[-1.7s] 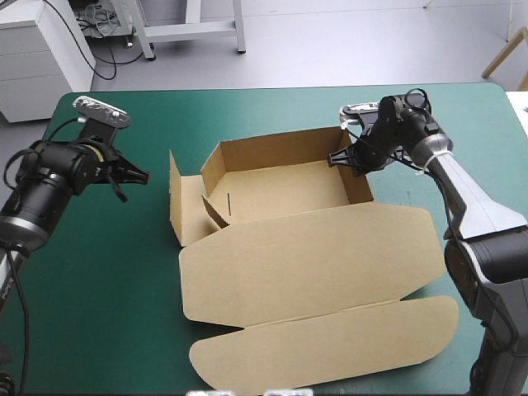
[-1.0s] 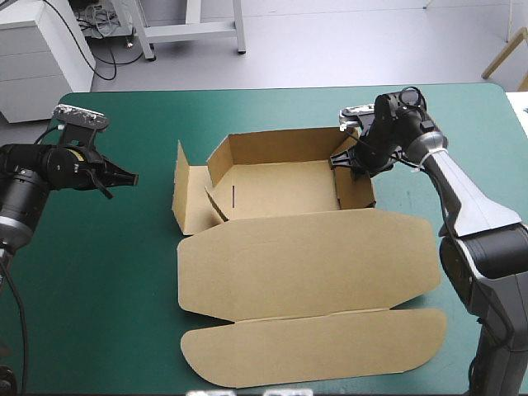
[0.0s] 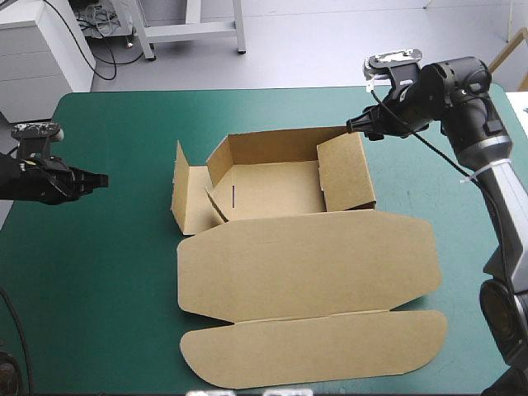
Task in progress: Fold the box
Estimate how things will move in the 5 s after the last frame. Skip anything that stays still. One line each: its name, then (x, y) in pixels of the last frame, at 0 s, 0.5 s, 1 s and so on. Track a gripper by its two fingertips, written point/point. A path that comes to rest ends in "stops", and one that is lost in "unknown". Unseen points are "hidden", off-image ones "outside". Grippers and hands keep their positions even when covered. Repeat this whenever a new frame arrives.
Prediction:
brown cardboard box: (304, 258) (304, 258) (305, 257) (312, 255) (330, 229) (324, 220) (306, 221) (287, 228) (271, 233) (260, 253) (260, 266)
left gripper: (91, 181)/(92, 186) (91, 181)/(92, 186) (91, 181)/(93, 186) (93, 181)/(95, 186) (120, 175)/(121, 181) (152, 162)/(152, 166) (163, 154)/(163, 158) (163, 154)/(163, 158) (163, 157)/(163, 161) (175, 163)/(175, 167) (184, 183)/(183, 188)
right gripper: (369, 139)/(394, 133) (355, 159)/(380, 154) (346, 175)/(369, 170) (357, 168)/(369, 165) (389, 137)/(397, 135) (397, 122)/(403, 119) (382, 125)/(388, 122) (357, 137)/(363, 134) (336, 143)/(342, 141) (316, 155)/(322, 153) (303, 164)/(310, 161)

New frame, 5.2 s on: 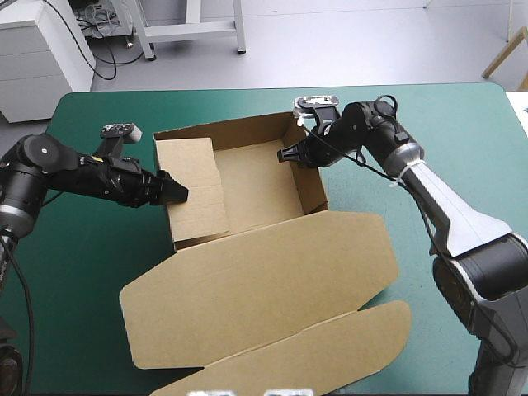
brown cardboard box: (261, 269) (257, 270) (253, 270) (266, 270) (291, 273) (288, 278) stops
left gripper: (187, 192)/(186, 198) (181, 191)/(183, 195) (175, 190)/(181, 192) (186, 188)/(194, 190) (212, 191)/(220, 192) (214, 196)/(222, 197) (211, 195)/(222, 197) (204, 193)/(233, 201) (200, 153)/(234, 164) (184, 126)/(213, 141) (154, 128)/(181, 148)
right gripper: (299, 167)/(306, 164) (305, 171)/(313, 169) (312, 176)/(319, 174) (331, 179)/(339, 178) (355, 185)/(362, 184) (352, 194)/(360, 193) (346, 197)/(359, 195) (343, 194)/(370, 191) (346, 172)/(376, 168) (349, 165)/(379, 162) (351, 177)/(381, 174)

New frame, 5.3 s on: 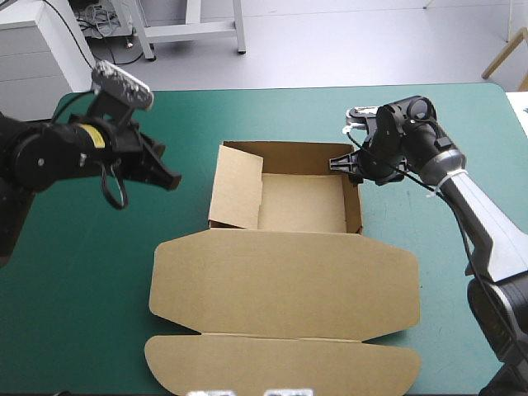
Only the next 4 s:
brown cardboard box: (285, 278) (285, 278) (297, 274) (359, 254) (470, 235) (470, 243) (477, 243) stops
left gripper: (136, 130)/(162, 152) (120, 249)/(146, 266) (110, 305)/(136, 322) stops
right gripper: (352, 184)/(382, 182) (341, 203)/(363, 199) (358, 199)/(366, 197) (394, 186)/(402, 184) outside outside outside outside (502, 276)/(526, 279)

